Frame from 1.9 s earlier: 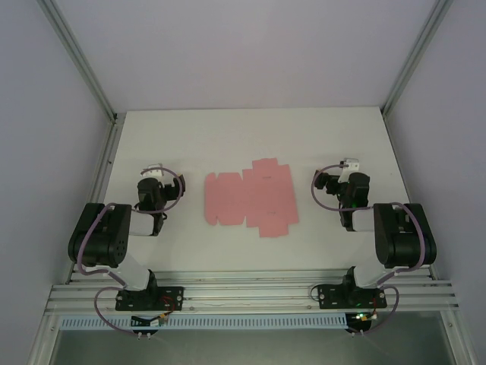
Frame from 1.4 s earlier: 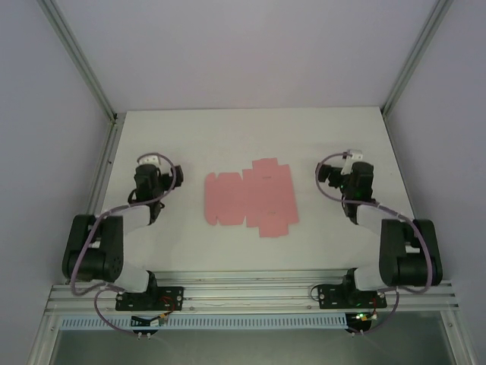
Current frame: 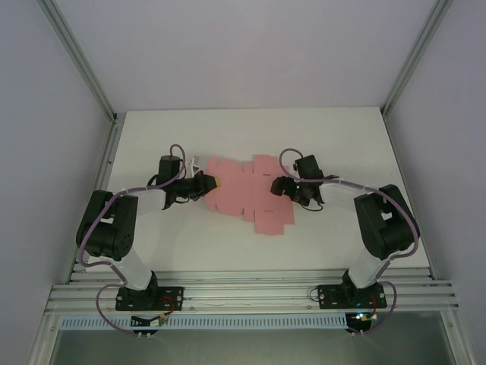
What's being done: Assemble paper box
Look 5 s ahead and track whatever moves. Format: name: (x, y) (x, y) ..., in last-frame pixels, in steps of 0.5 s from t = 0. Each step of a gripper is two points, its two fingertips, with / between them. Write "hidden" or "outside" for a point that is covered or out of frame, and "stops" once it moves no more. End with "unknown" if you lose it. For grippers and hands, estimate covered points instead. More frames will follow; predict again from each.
pink cardboard box blank: (252, 192) (257, 175) (262, 167) (264, 168) (264, 173) (263, 193) (265, 210) (262, 212) stops
robot's left gripper: (220, 183)/(221, 183) (222, 170)/(222, 170) (224, 162)/(224, 162) (221, 162)/(221, 162) (191, 160)/(209, 160) (167, 158)/(191, 153) (192, 165)/(212, 166) (217, 170)/(231, 178) (227, 170)/(233, 176) (234, 175)/(234, 175) (235, 172)/(235, 172)
robot's right gripper: (276, 189)/(294, 195) (296, 179)/(312, 187) (298, 180)/(305, 182) (303, 172)/(305, 173) (304, 170)/(304, 170) (296, 178)/(296, 178) (271, 178)/(271, 178) (264, 177)/(264, 177) (265, 178)/(265, 178) stops

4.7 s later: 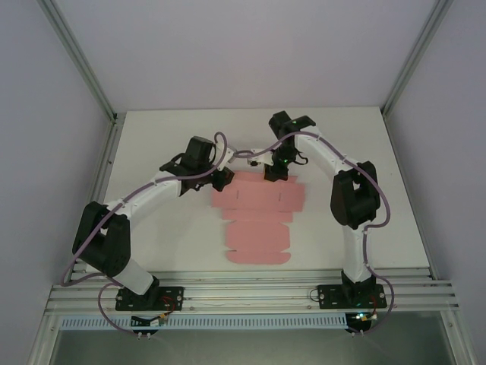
pink cardboard box blank: (258, 214) (260, 214) (266, 213) (259, 222) (263, 224) (255, 212) (248, 214) (241, 214) (239, 211) (240, 201) (239, 199)
robot's left gripper: (234, 173)/(234, 173) (236, 175)/(236, 175) (239, 176)/(239, 176) (237, 176)/(241, 180) (241, 180)/(241, 180) (240, 169)/(240, 169) (243, 171)/(243, 171) (244, 172)/(245, 172) (236, 167)/(253, 171) (163, 164)/(192, 160) (177, 187)/(200, 184)
robot's right gripper: (267, 179)/(267, 179) (269, 178)/(269, 178) (270, 175)/(270, 175) (271, 187)/(271, 187) (274, 188)/(274, 188) (270, 178)/(270, 178) (268, 181)/(268, 181) (263, 187)/(263, 187) (262, 181)/(262, 181) (266, 177)/(266, 177) (267, 174)/(267, 174)

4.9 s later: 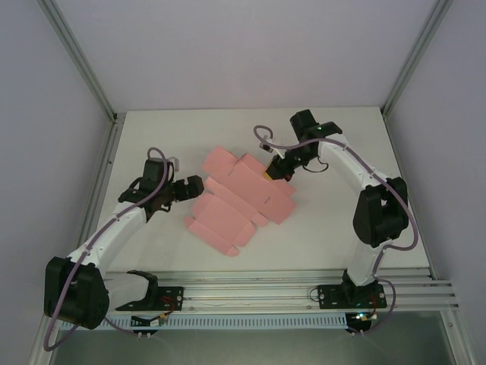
pink cardboard box blank: (239, 199) (238, 200) (241, 202) (241, 202) (242, 202) (244, 204) (247, 204) (255, 195) (259, 187) (256, 186) (252, 184)
robot's left gripper: (176, 186)/(198, 183) (171, 183)/(192, 178) (196, 182)/(207, 182) (213, 186)/(220, 189) (222, 186)/(226, 188) (224, 186)/(228, 187) (230, 188)/(234, 189) (204, 182)/(219, 183) (161, 183)/(186, 175) (169, 182)/(192, 174) (174, 166)/(195, 157)
robot's right gripper: (266, 175)/(266, 175) (266, 177)/(266, 177) (267, 176)/(267, 176) (267, 174)/(267, 174) (268, 178)/(268, 178) (267, 179)/(267, 179) (268, 181)/(268, 181) (275, 164)/(275, 164) (268, 163)/(268, 163) (260, 152)/(260, 152) (257, 157)/(257, 157)

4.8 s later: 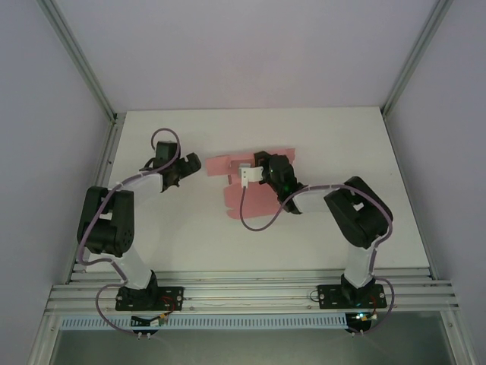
pink cardboard box blank: (252, 181) (253, 187) (254, 192) (259, 191) (264, 193) (265, 197) (265, 202) (263, 205) stops
robot's left gripper: (173, 169)/(194, 161) (181, 167)/(199, 161) (194, 169)/(208, 166) (218, 177)/(226, 179) (231, 188)/(238, 191) (233, 196)/(240, 200) (239, 193)/(246, 197) (227, 196)/(237, 201) (227, 191)/(241, 200) (228, 191)/(243, 202) (235, 190)/(246, 198)
robot's right gripper: (257, 153)/(257, 153) (256, 165)/(256, 165) (257, 162)/(257, 162) (258, 162)/(258, 162) (263, 166)/(263, 166) (266, 174)/(266, 174) (266, 177)/(266, 177) (263, 184)/(263, 184) (262, 182)/(262, 182) (264, 182)/(264, 182) (266, 182)/(266, 182)

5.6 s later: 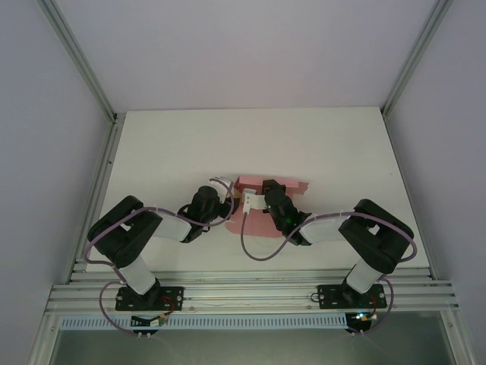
pink cardboard box blank: (266, 205) (267, 206) (267, 208) (267, 209) (267, 210) (265, 211) (263, 212) (260, 217) (260, 214) (264, 219) (267, 224)
robot's left gripper: (228, 189)/(237, 194) (232, 188)/(246, 199) (236, 186)/(250, 199) (241, 186)/(248, 192) (242, 184)/(248, 186) (241, 185)/(242, 185) (232, 189)/(244, 193) (233, 198)/(238, 199) (234, 187)/(235, 187) (245, 190)/(246, 190) (252, 193)/(253, 194)
robot's right gripper: (267, 182)/(267, 182) (266, 184)/(266, 184) (266, 184)/(266, 184) (267, 184)/(267, 184) (269, 184)/(269, 184) (267, 185)/(267, 185) (266, 187)/(266, 187) (264, 191)/(264, 191) (263, 194)/(268, 180) (286, 156)/(314, 142) (264, 190)/(280, 182)

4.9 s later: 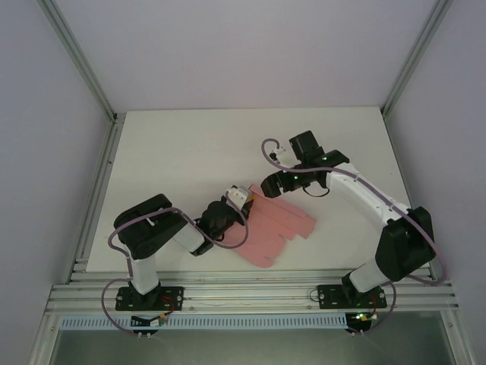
pink cardboard box blank: (267, 224) (267, 223) (266, 222) (265, 221) (265, 215) (266, 211) (265, 213) stops
robot's left gripper: (251, 193)/(252, 194) (252, 195)/(253, 196) (247, 193)/(251, 197) (245, 191)/(246, 192) (251, 182)/(252, 182) (244, 191)/(245, 191) (243, 194)/(244, 194) (244, 192)/(245, 193) (242, 189)/(249, 191) (239, 185)/(252, 190) (234, 191)/(244, 195)
robot's right gripper: (266, 189)/(283, 181) (258, 192)/(273, 186) (252, 195)/(264, 188) (252, 192)/(266, 186) (274, 188)/(289, 173) (278, 191)/(284, 175) (278, 198)/(283, 182) (280, 192)/(281, 190) (279, 185)/(279, 185) (281, 183)/(281, 183) (282, 182)/(282, 182)

